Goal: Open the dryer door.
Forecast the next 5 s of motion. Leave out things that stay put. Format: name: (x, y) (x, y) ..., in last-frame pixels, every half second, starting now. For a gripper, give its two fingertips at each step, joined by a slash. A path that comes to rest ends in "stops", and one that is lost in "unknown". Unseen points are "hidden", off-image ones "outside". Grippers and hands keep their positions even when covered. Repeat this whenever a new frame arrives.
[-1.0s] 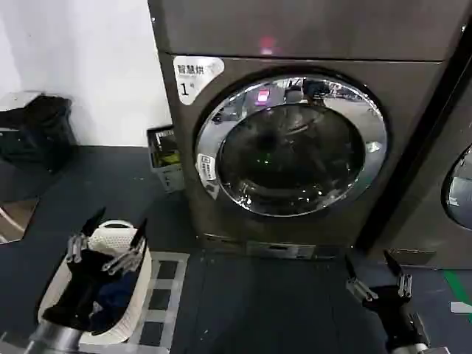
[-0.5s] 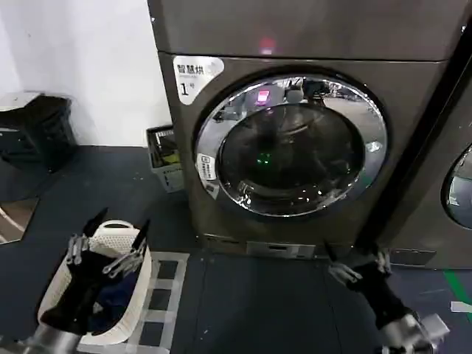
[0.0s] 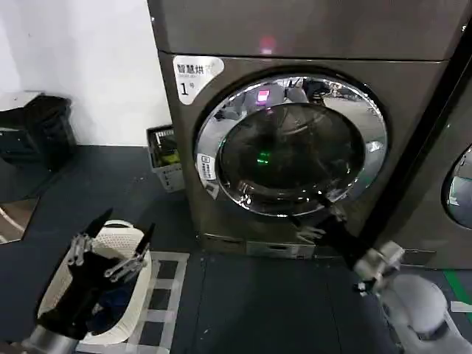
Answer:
round chrome-rimmed dryer door: (291, 146) (291, 146) (291, 146) (291, 147) (291, 153) (292, 167) (302, 188) (312, 201) (316, 206) (349, 225) (402, 238)
robot's left gripper: (109, 216)/(148, 230) (115, 221)/(154, 235) (115, 222)/(154, 236) (116, 220)/(155, 235) (114, 217)/(152, 230) (111, 211)/(144, 222) (152, 196)/(175, 209) (188, 197)/(206, 212) (232, 208)/(247, 229) (273, 229)/(286, 254) (310, 243)/(322, 273)
robot's right gripper: (276, 215)/(298, 198) (229, 198)/(248, 181) (213, 189)/(230, 171) (194, 186)/(211, 169) (196, 204)/(209, 183) (211, 246)/(217, 218) (245, 305)/(240, 265) (276, 332)/(266, 286) (324, 286)/(324, 250) (395, 252)/(411, 227) outside

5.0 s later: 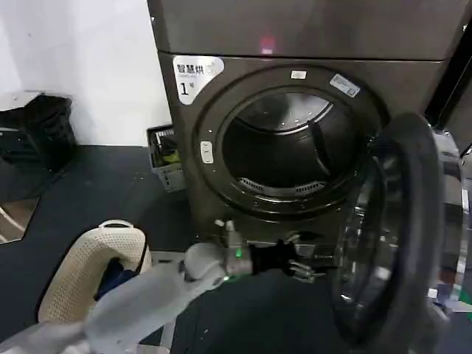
round chrome-rimmed dryer door: (402, 238) (440, 235) (457, 218) (459, 215) stops
robot's left gripper: (310, 243)/(322, 273) (370, 247)/(386, 279) (426, 245)/(449, 280) (405, 220)/(429, 250) (383, 198)/(409, 230) (306, 203)/(325, 234) (223, 225)/(235, 255) (146, 249)/(153, 278) (90, 262)/(95, 291) (67, 272)/(69, 303) (62, 276)/(63, 307)

